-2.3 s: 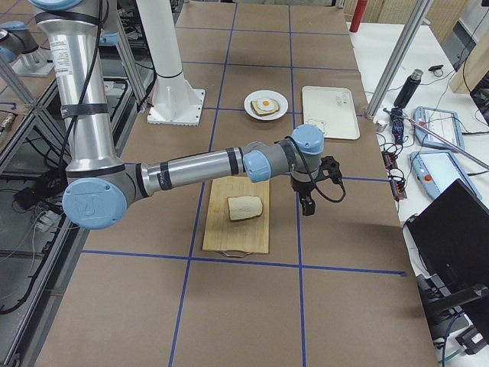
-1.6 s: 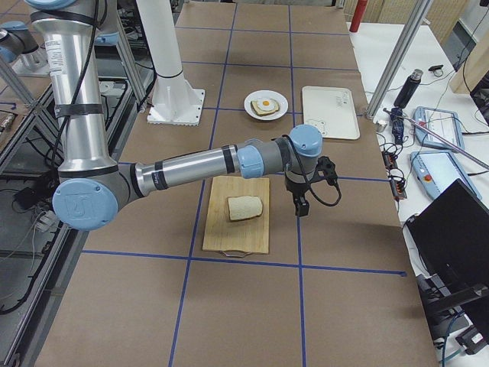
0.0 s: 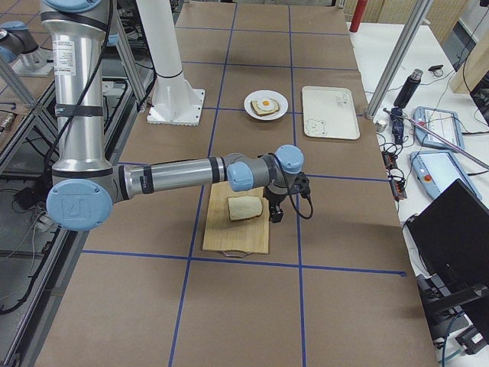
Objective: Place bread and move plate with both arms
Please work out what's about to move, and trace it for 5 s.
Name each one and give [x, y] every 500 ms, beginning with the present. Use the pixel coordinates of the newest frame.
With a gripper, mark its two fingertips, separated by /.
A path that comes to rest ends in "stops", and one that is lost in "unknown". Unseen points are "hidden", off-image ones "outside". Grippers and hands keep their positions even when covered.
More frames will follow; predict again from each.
right gripper (near arm): [274, 222]/[279, 222] [263, 228]/[269, 228] [255, 234]/[260, 233] [250, 235]/[256, 234] [250, 231]/[255, 231] [250, 228]/[254, 227] [250, 218]/[255, 217] [265, 186]/[269, 184] [285, 148]/[287, 145] [283, 128]/[285, 124] [276, 113]/[277, 109]

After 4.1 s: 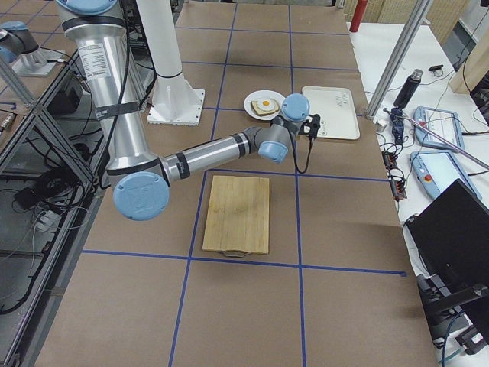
right gripper (near arm): [289, 139]/[291, 136] [282, 124]/[283, 121] [275, 109]/[275, 105] [269, 98]/[269, 93] [272, 100]/[272, 95] [274, 103]/[274, 97] [277, 107]/[277, 101] [283, 131]/[284, 126] [290, 156]/[291, 152] [296, 181]/[298, 177] [295, 182]/[297, 178]

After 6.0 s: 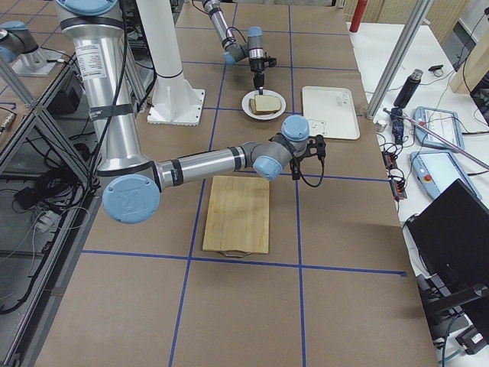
plain bread slice: [267, 103] [268, 104] [273, 101] [290, 91] [314, 96] [329, 101] [333, 104] stops
white round plate: [264, 105] [264, 105] [269, 102] [285, 92] [309, 98] [325, 103] [329, 106] stops
bread slice with fried egg: [263, 106] [263, 106] [268, 103] [284, 94] [309, 100] [324, 105] [329, 109] stops
right gripper (near arm): [295, 180]/[296, 177] [295, 180]/[296, 177] [295, 181]/[296, 178] [292, 186]/[293, 182] [283, 191]/[284, 188] [278, 194]/[279, 191] [277, 195]/[278, 191] [278, 196]/[279, 193] [279, 198]/[281, 195] [280, 199]/[282, 196] [282, 205]/[285, 202]
left gripper (far arm): [258, 92]/[261, 94] [258, 91]/[260, 93] [261, 88]/[263, 90] [274, 80]/[276, 83] [293, 88]/[296, 89] [305, 95]/[309, 96] [309, 99]/[313, 99] [302, 88]/[307, 87] [295, 77]/[302, 75] [289, 66]/[296, 63] [286, 48]/[292, 45]

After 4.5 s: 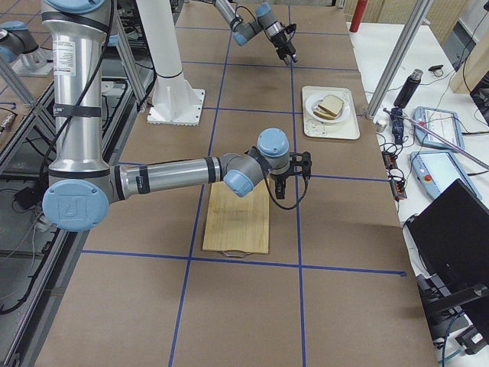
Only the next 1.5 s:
right gripper (near arm): [280, 200]/[282, 196] [282, 205]/[285, 202] [285, 211]/[288, 208] [288, 216]/[291, 214]
left gripper (far arm): [288, 65]/[296, 62] [285, 47]/[291, 44] [283, 28]/[287, 26] [280, 10]/[282, 8]

